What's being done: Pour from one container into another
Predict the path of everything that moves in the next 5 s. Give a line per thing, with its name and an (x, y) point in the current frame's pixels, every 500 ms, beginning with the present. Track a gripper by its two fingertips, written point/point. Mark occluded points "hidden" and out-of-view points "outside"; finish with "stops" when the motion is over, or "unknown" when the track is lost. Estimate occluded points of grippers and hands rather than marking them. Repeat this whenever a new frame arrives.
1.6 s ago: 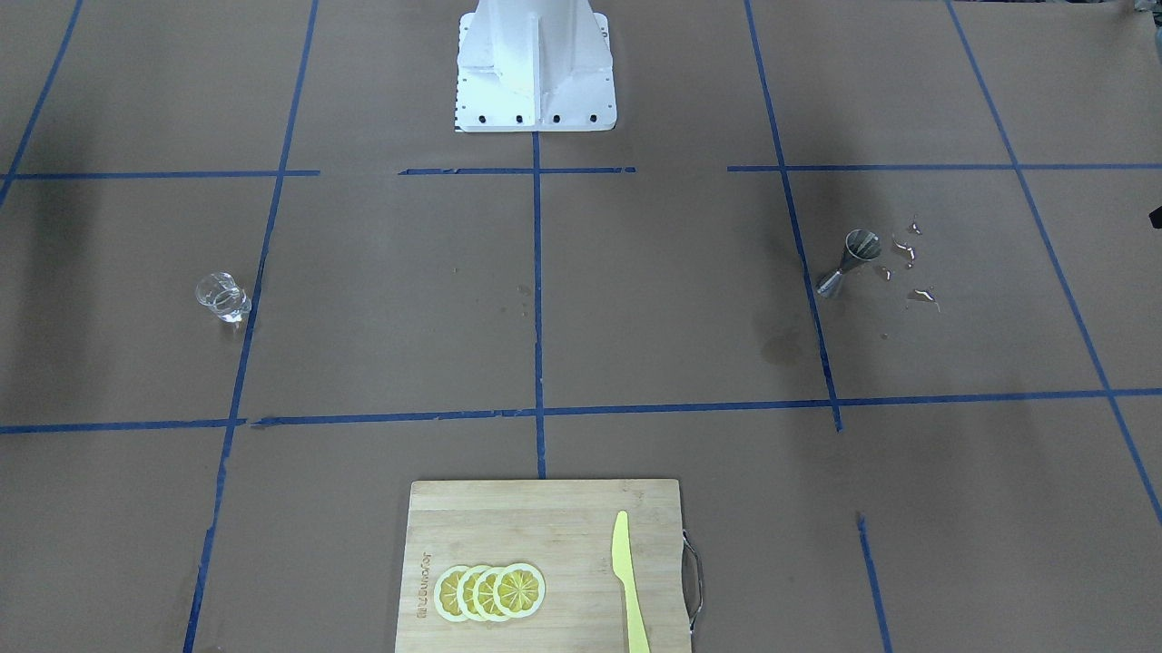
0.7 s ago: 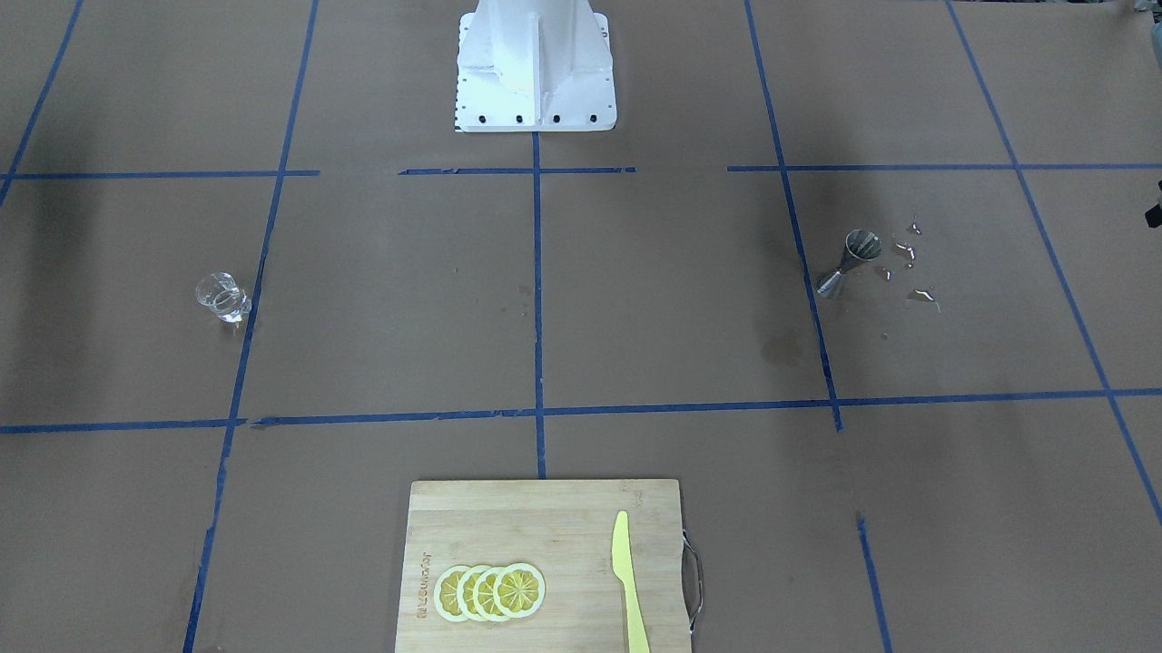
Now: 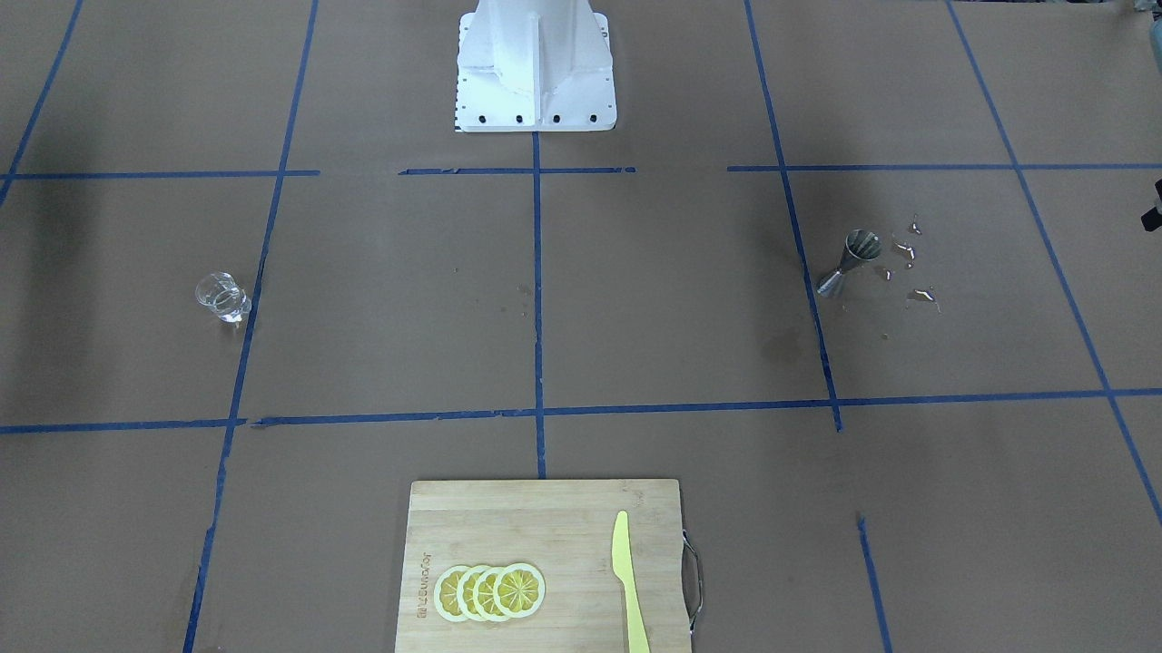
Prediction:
robot's left gripper: outside/(1148, 227) outside/(1140, 224) (1129, 254)/(1067, 232) (1023, 258)/(960, 244) (943, 222)/(883, 215) (893, 217)/(837, 215) (871, 207)/(824, 212) (874, 218)/(835, 222) (880, 227)/(831, 231) (864, 240)/(812, 244) (869, 253)/(823, 256)

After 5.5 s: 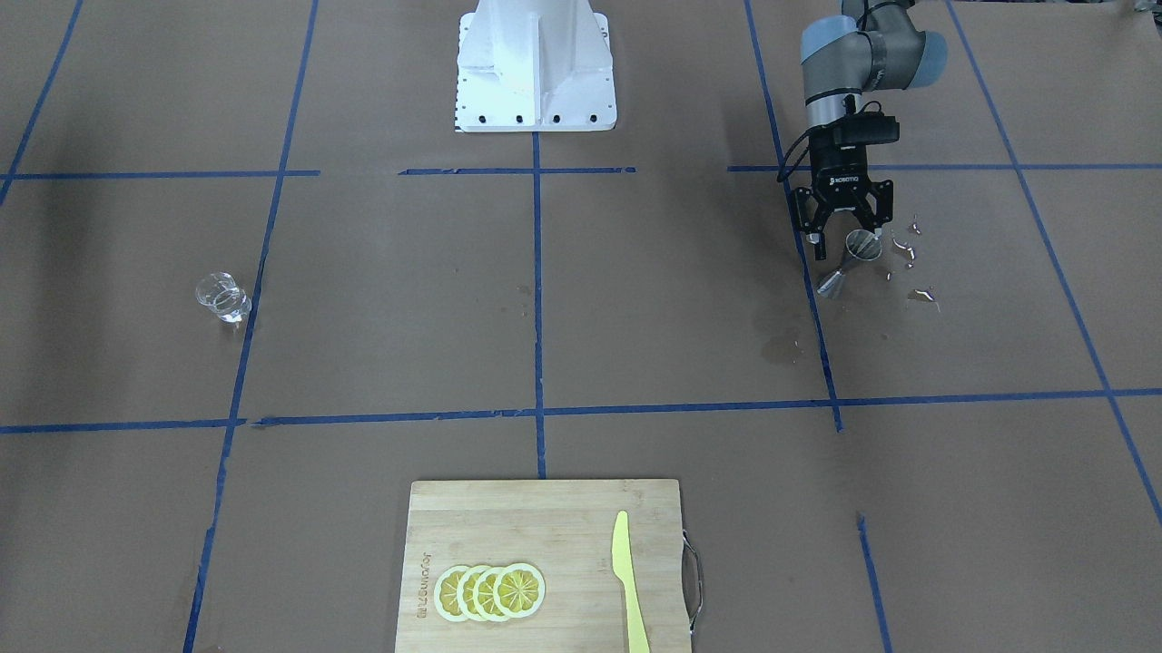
steel jigger: (852, 259) (852, 259) (852, 259) (852, 259) (852, 259) (853, 259) (854, 259) (853, 255) (829, 246) (766, 239) (723, 234)
robot's left gripper: (867, 259)/(823, 263) (869, 263)/(828, 267) (873, 266)/(830, 270) (873, 268)/(833, 272) (867, 270)/(826, 273) (864, 275)/(827, 278) (856, 281)/(842, 282) (858, 278)/(844, 278) (841, 271)/(826, 271) (778, 266)/(763, 265) (725, 256)/(709, 254)

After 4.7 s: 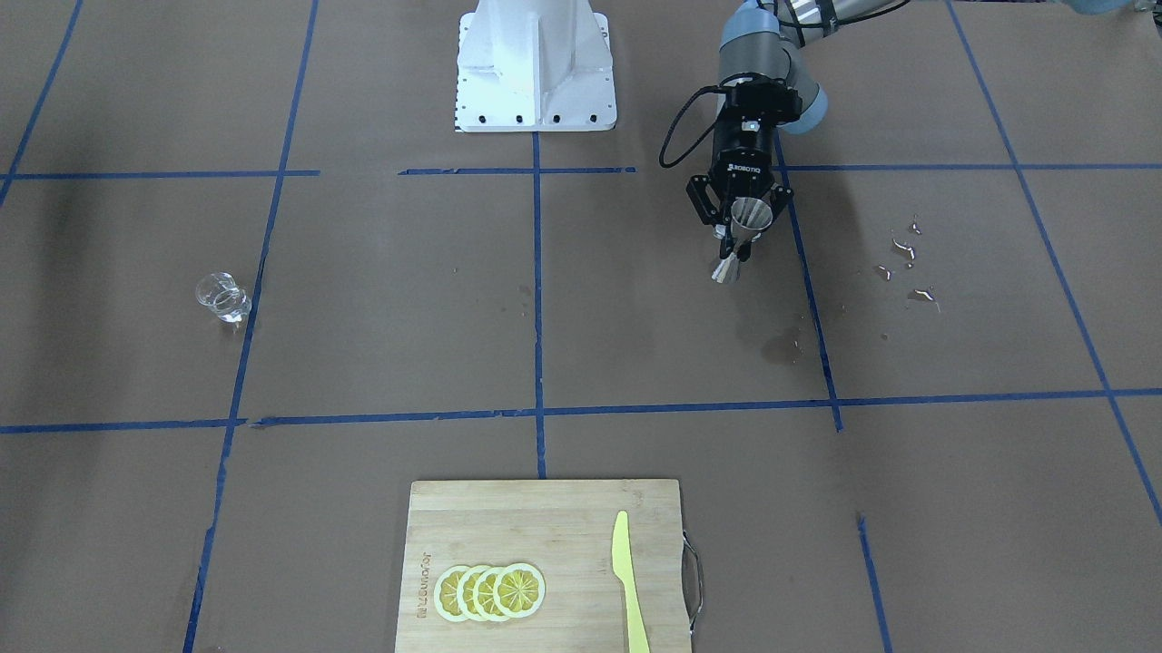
steel jigger: (743, 236) (711, 233) (679, 231) (650, 230) (638, 240) (626, 251) (617, 258) (617, 258) (607, 258) (596, 261) (593, 265)
robot's left gripper: (749, 261)/(734, 259) (715, 254)/(699, 252) (677, 250)/(662, 247) (654, 257)/(638, 253) (634, 274)/(619, 270) (622, 281)/(607, 276) (621, 283)/(605, 278) (620, 283)/(605, 278) (604, 284)/(590, 278) (598, 288)/(584, 282) (596, 290)/(581, 284)
robot's right gripper: outside outside (38, 243)/outside (129, 236)/(67, 271) (214, 226)/(155, 256) (227, 237)/(162, 253) (247, 236)/(182, 244) (245, 250)/(178, 254) (257, 268)/(191, 271) stops

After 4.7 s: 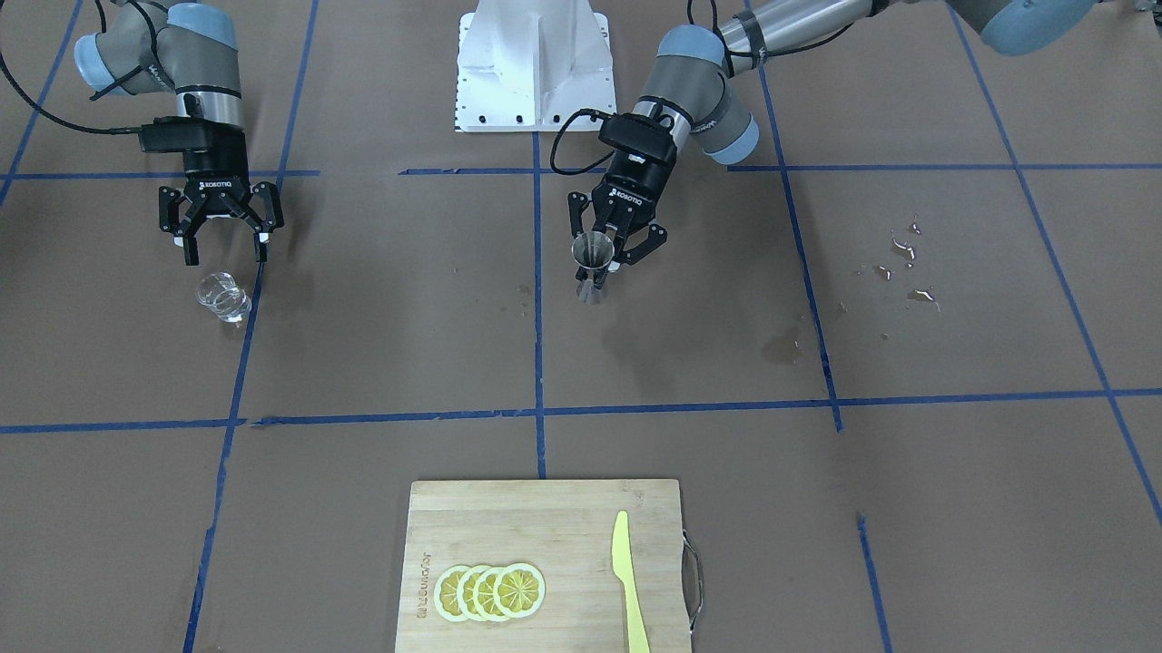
steel jigger: (592, 263) (594, 265) (595, 268) (596, 269) (596, 271) (597, 272) (596, 272) (590, 270) (579, 264) (567, 259) (545, 250)
clear glass measuring cup: (223, 298) (223, 298) (223, 298) (223, 298) (223, 298) (224, 298) (228, 298) (235, 292) (243, 279) (252, 266) (271, 245)
robot's left gripper: (595, 289)/(581, 282) (598, 292)/(583, 286) (600, 295)/(585, 288) (600, 295)/(585, 289) (601, 296)/(586, 290) (603, 298)/(588, 292) (603, 298)/(588, 292) (601, 297)/(586, 291) (598, 296)/(584, 290) (586, 292)/(572, 285) (523, 264)/(512, 255)
robot's right gripper: (261, 270)/(196, 272) (264, 273)/(200, 275) (275, 286)/(211, 288) (266, 296)/(201, 296) (264, 304)/(199, 303) (266, 309)/(201, 308) (267, 317)/(205, 316) (251, 326)/(214, 325) (257, 323)/(219, 323) (271, 301)/(230, 304) (292, 263)/(249, 269)

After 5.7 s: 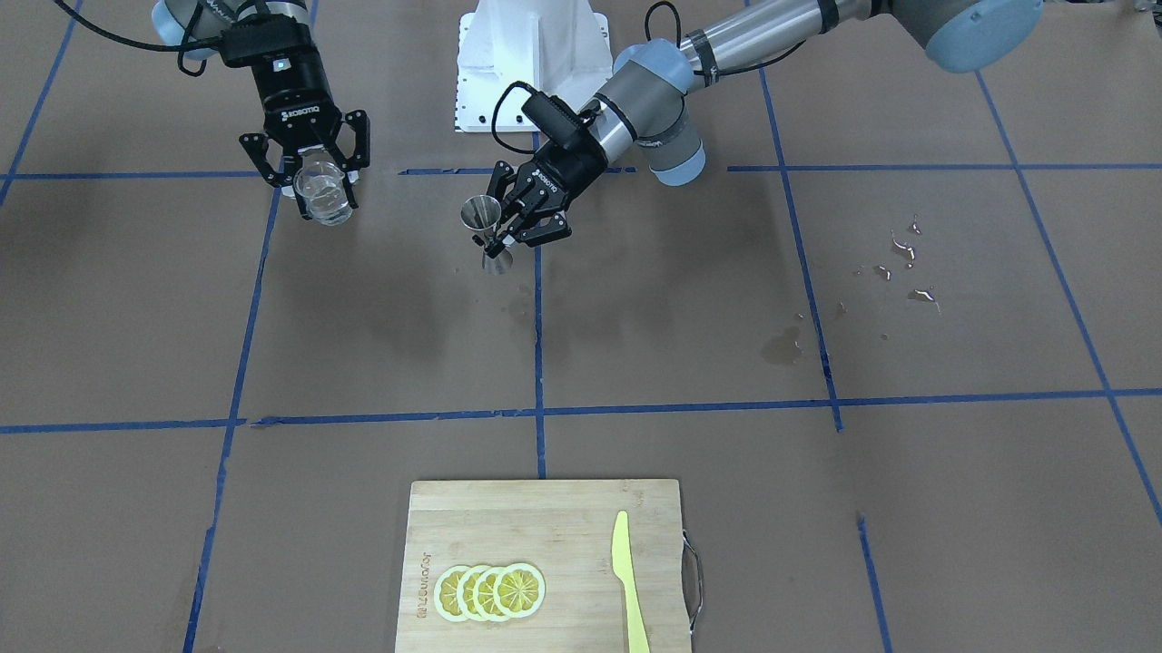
clear glass measuring cup: (323, 192) (357, 182) (390, 172) (410, 166) (423, 161) (430, 157) stops
robot's right gripper: (348, 214)/(304, 224) (410, 198)/(365, 206) (428, 192)/(382, 197) (446, 187)/(401, 191) (452, 185)/(407, 186) (456, 181)/(412, 180) stops

